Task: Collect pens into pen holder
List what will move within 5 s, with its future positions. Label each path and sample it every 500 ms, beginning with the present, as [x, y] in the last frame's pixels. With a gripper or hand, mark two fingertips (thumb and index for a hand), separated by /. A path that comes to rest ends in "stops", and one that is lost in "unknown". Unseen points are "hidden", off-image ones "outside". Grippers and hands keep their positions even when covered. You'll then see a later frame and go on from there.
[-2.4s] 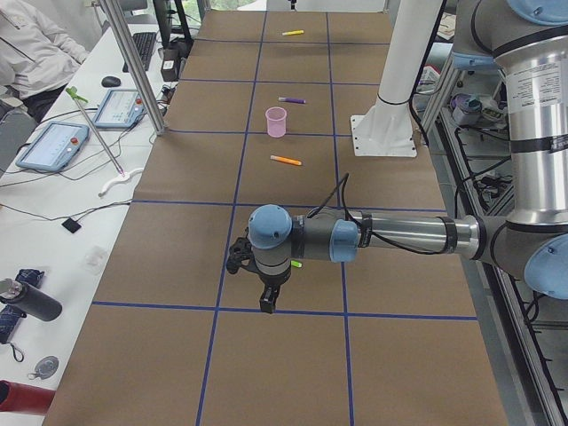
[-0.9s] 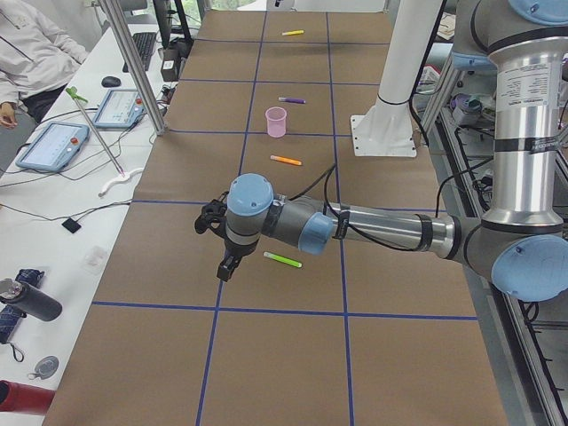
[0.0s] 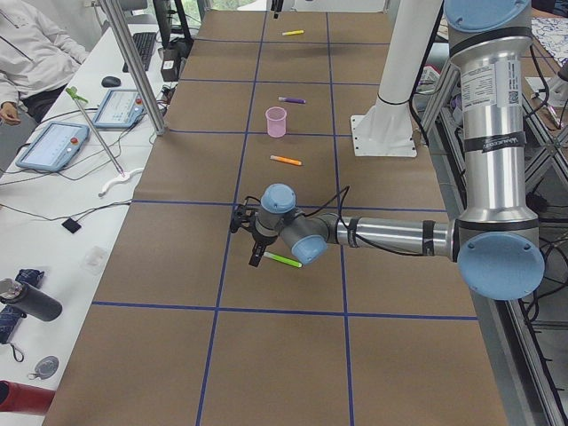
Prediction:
green pen: [282, 259] [282, 259] [282, 259] [283, 258] [283, 257] [281, 250] [264, 195] [254, 142] [263, 105] [267, 108] [272, 112]
human hand on the left: [18, 115]/[18, 122] [20, 114]/[19, 122] [22, 113]/[22, 120] [33, 110]/[35, 115] [44, 107]/[48, 110] [53, 104]/[59, 106] outside outside outside outside outside
human hand on the right: outside outside [91, 36]/[95, 34] [94, 37]/[100, 35] [98, 38]/[104, 36] [98, 42]/[104, 40] [71, 68]/[79, 67] [49, 88]/[56, 88] [42, 89]/[49, 90] [48, 89]/[55, 90] [54, 89]/[61, 89]
robot's left gripper: [253, 262]/[262, 239] [266, 260]/[274, 243] [268, 258]/[273, 247] [268, 260]/[273, 251] [269, 260]/[272, 253] [270, 249]/[272, 246] [256, 201]/[258, 198] [239, 132]/[241, 129] [253, 90]/[256, 87] [259, 87]/[262, 84] [262, 94]/[264, 92]

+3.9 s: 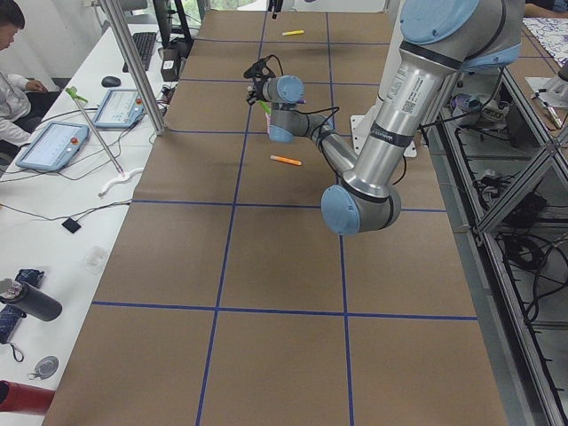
green pen: [263, 105] [267, 108] [271, 111] [275, 114] hidden hidden hidden [275, 117] stops
human hand on the right: [41, 89]/[48, 91] [47, 89]/[54, 90] [53, 89]/[60, 89] [59, 90]/[66, 88] [60, 90]/[67, 87] [61, 90]/[67, 87] outside outside outside outside outside
robot's left gripper: [251, 93]/[254, 91] [258, 86]/[261, 84] [262, 93]/[264, 91] [261, 92]/[269, 86] [260, 100]/[275, 87] [244, 135]/[260, 120] [224, 200]/[241, 180] [227, 237]/[244, 216] [230, 241]/[247, 219] stops
robot's right gripper: [273, 20]/[270, 13] [273, 20]/[269, 13] [273, 20]/[269, 13] [273, 20]/[269, 13] [275, 20]/[271, 13] [282, 21]/[278, 13] [289, 25]/[284, 17] [289, 27]/[286, 20] [288, 29]/[287, 22] [287, 34]/[285, 27] [288, 36]/[287, 31]

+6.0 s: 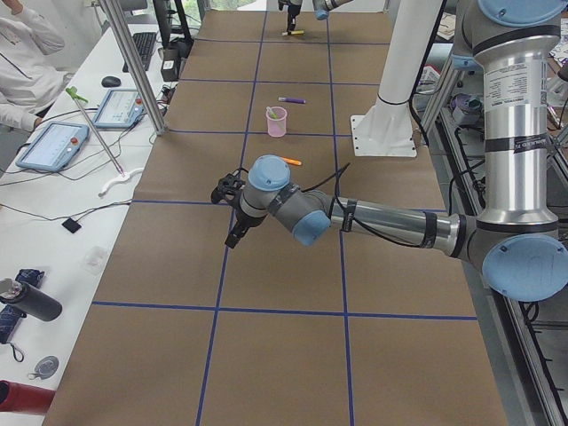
yellow pen: [293, 33] [292, 33] [292, 33] [287, 31] [271, 26] [256, 20] [253, 44] [251, 72] [259, 83] [266, 92] [269, 102]
robot's right gripper: [289, 36]/[289, 32] [289, 36]/[288, 33] [288, 37]/[288, 34] [283, 35]/[283, 34] [262, 23]/[262, 21] [249, 17]/[249, 15] [241, 41]/[240, 40] [244, 70]/[244, 69] [257, 84]/[257, 83] [260, 87]/[261, 86] [263, 91]/[263, 90]

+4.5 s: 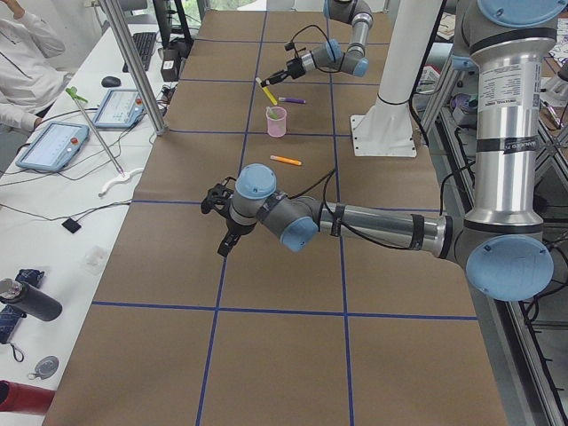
yellow pen: [266, 91] [269, 101] [272, 111] [274, 118] hidden hidden hidden hidden hidden hidden hidden
human hand on the right: [12, 8]/[6, 2] [11, 7]/[5, 1] [10, 5]/[4, 1] [9, 4]/[4, 1] [9, 4]/[4, 0] [9, 3]/[4, 0] [10, 3]/[6, 0] [28, 21]/[24, 13] [29, 25]/[24, 18] [28, 29]/[24, 21] [28, 30]/[24, 23]
robot's left gripper: [225, 252]/[241, 229] [225, 252]/[241, 229] [223, 251]/[238, 228] [219, 242]/[235, 219] [225, 203]/[236, 181] [244, 174]/[252, 155] [267, 161]/[274, 146] [273, 159]/[280, 146] [273, 159]/[277, 150] [273, 159]/[278, 152] [274, 162]/[277, 155]
robot's right gripper: [260, 86]/[261, 86] [263, 91]/[263, 90] [266, 94]/[267, 92] [264, 93]/[265, 87] [247, 90]/[250, 83] [246, 73]/[248, 64] [249, 63]/[249, 53] stops

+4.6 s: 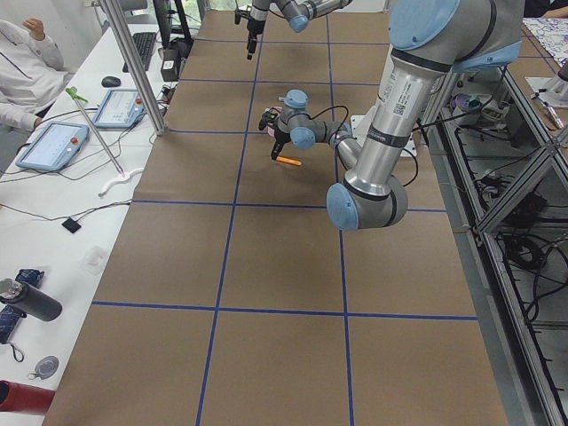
orange pen: [286, 160] [286, 160] [286, 160] [286, 160] [286, 160] [282, 142] [278, 122] [274, 103] stops
human hand on the right: [28, 29]/[24, 22] [28, 30]/[23, 23] [28, 31]/[23, 25] [28, 32]/[23, 26] [59, 52]/[62, 47] outside outside outside outside outside outside
robot's left gripper: [274, 159]/[278, 152] [273, 162]/[277, 156] [274, 162]/[277, 156] [275, 160]/[277, 156] [275, 161]/[277, 157] [276, 158]/[277, 155] [271, 133]/[273, 130] [263, 98]/[265, 95] [257, 89]/[260, 87] [261, 92]/[264, 89] [262, 92]/[265, 90]

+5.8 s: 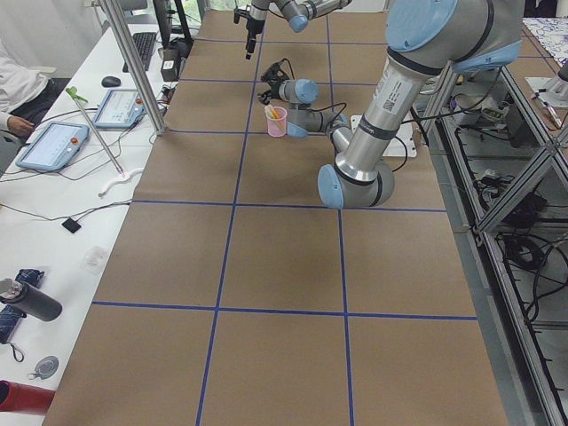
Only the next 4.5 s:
robot's left gripper: [260, 95]/[268, 85] [255, 104]/[268, 90] [245, 130]/[257, 114] [239, 159]/[251, 141] [239, 165]/[252, 147] stops
robot's right gripper: [248, 60]/[247, 51] [249, 62]/[250, 54] [261, 79]/[263, 70] [273, 94]/[275, 84] [272, 98]/[275, 89] [272, 98]/[275, 90] [275, 100]/[278, 94] stops

